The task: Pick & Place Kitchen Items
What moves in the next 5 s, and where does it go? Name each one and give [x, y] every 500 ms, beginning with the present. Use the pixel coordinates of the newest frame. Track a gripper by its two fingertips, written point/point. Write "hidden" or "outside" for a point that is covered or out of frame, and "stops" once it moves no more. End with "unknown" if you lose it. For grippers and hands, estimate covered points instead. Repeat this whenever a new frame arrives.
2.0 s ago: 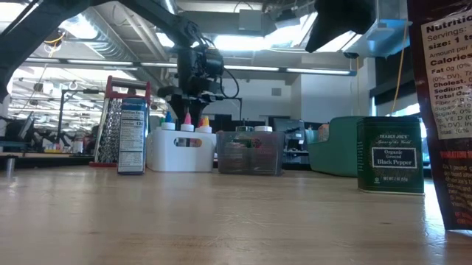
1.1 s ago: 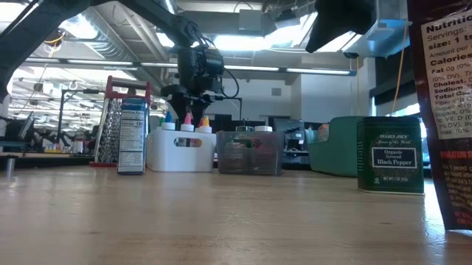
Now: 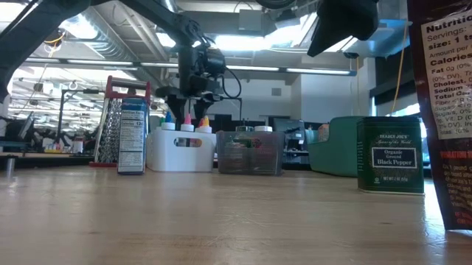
robot's left gripper: [199, 129]/[183, 129] [198, 138]/[181, 138] [198, 141]/[181, 141] [194, 142]/[178, 142] [198, 142]/[182, 143] [194, 149]/[179, 150] [189, 149]/[182, 149] [188, 145]/[181, 145] [189, 128]/[181, 129] [184, 115]/[176, 117] [179, 113]/[172, 115]

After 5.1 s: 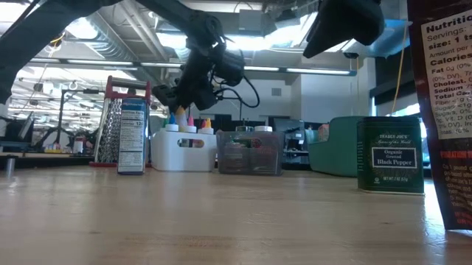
small yellow-capped bottle: [181, 118] [180, 108] [178, 99] [177, 90] [147, 89] [155, 103] [161, 111] [163, 131] hidden hidden hidden
robot's left gripper: [179, 113]/[172, 115] [177, 111]/[169, 112] [175, 100]/[167, 102] [178, 82]/[170, 86] [146, 83]/[135, 86] [160, 96]/[149, 99] [166, 101]/[154, 105] [168, 114]/[156, 117] [167, 124]/[154, 128] [167, 123]/[154, 127] [178, 98]/[166, 104]
robot's right gripper: [305, 55]/[308, 42] [307, 57]/[309, 44] [308, 56]/[311, 43] [314, 53]/[315, 40] [315, 53]/[316, 39] [305, 53]/[308, 40] stops

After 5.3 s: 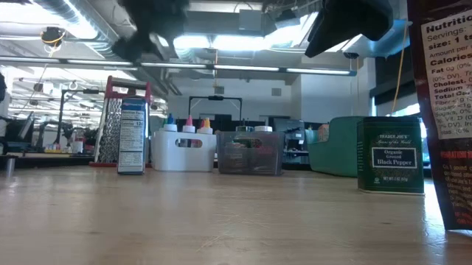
green black pepper tin: [390, 155] [390, 155] [390, 155] [390, 155] [390, 155] [390, 155] [390, 155] [390, 155] [387, 147] [378, 127] [338, 112]
robot's left gripper: [174, 55]/[164, 65] [164, 36]/[158, 44] [155, 52]/[149, 55] [139, 27]/[136, 25] [144, 15]/[139, 8] [138, 25]/[132, 18] stops
robot's right gripper: [307, 55]/[310, 42] [301, 54]/[304, 41] [285, 53]/[290, 41] outside/[304, 13] outside [350, 5]/[346, 19] [392, 83]/[384, 86] [410, 106]/[391, 107] [398, 134]/[378, 134] [395, 143]/[386, 143] [319, 69]/[318, 71]

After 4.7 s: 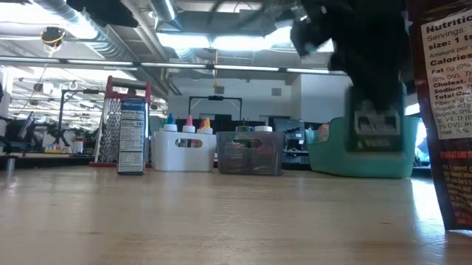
green black pepper tin: [375, 119] [314, 108] [253, 98] [261, 113] [265, 127] [266, 138] [267, 149] [266, 154] stops
robot's left gripper: [139, 28]/[134, 20] [137, 26]/[131, 17] [137, 26]/[129, 16] [135, 27]/[128, 18] [135, 35]/[126, 27] [135, 35]/[126, 27] [135, 35]/[126, 27] [135, 35]/[126, 27] [134, 36]/[126, 28] [132, 26]/[124, 16] [113, 61]/[103, 54]
robot's right gripper: [382, 118]/[374, 120] [280, 57]/[282, 61] [256, 91]/[258, 93] [263, 110]/[265, 112] [268, 125]/[268, 126] [270, 138]/[270, 137] [269, 141]/[269, 139] [264, 140]/[266, 138] [260, 134]/[265, 133] [258, 107]/[267, 103] [207, 48]/[221, 57]

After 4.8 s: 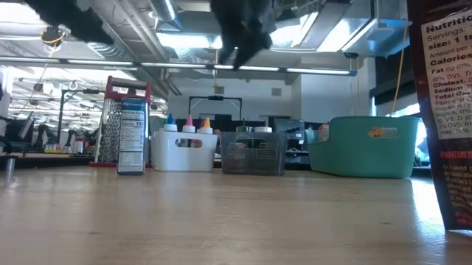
robot's left gripper: [116, 44]/[106, 36] [109, 69]/[100, 61] [101, 72]/[88, 61] [118, 71]/[115, 65] [117, 72]/[110, 64] [118, 85]/[114, 77] [121, 118]/[118, 107] [124, 115]/[124, 112] [123, 115]/[126, 112] [123, 113]/[125, 114] [126, 117]/[128, 117]
robot's right gripper: [225, 69]/[237, 75] [188, 31]/[203, 41] [189, 29]/[205, 40] [193, 30]/[208, 41] [193, 30]/[208, 41] [199, 31]/[212, 41] [209, 30]/[219, 40] [209, 31]/[219, 41] [209, 31]/[220, 41] [214, 54]/[222, 58] [211, 52]/[219, 57]

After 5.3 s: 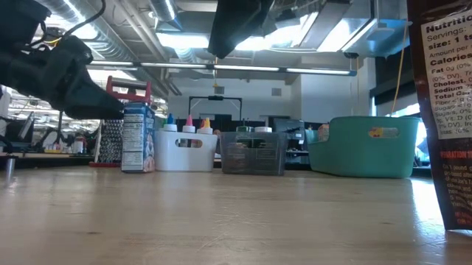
robot's left gripper: [125, 120]/[124, 113] [123, 118]/[128, 106] [122, 118]/[131, 107] [128, 111]/[141, 103] [124, 122]/[142, 118] [142, 121]/[165, 120] [137, 130]/[159, 129] [135, 138]/[149, 140] [123, 146]/[134, 149] [123, 123]/[133, 124] [131, 130]/[142, 131]
robot's right gripper: [211, 52]/[219, 57] [212, 52]/[219, 57] [212, 53]/[218, 56] [224, 64]/[228, 63] [228, 53]/[228, 55] [235, 48]/[230, 53] [241, 41]/[232, 47] [243, 36]/[234, 44] stops

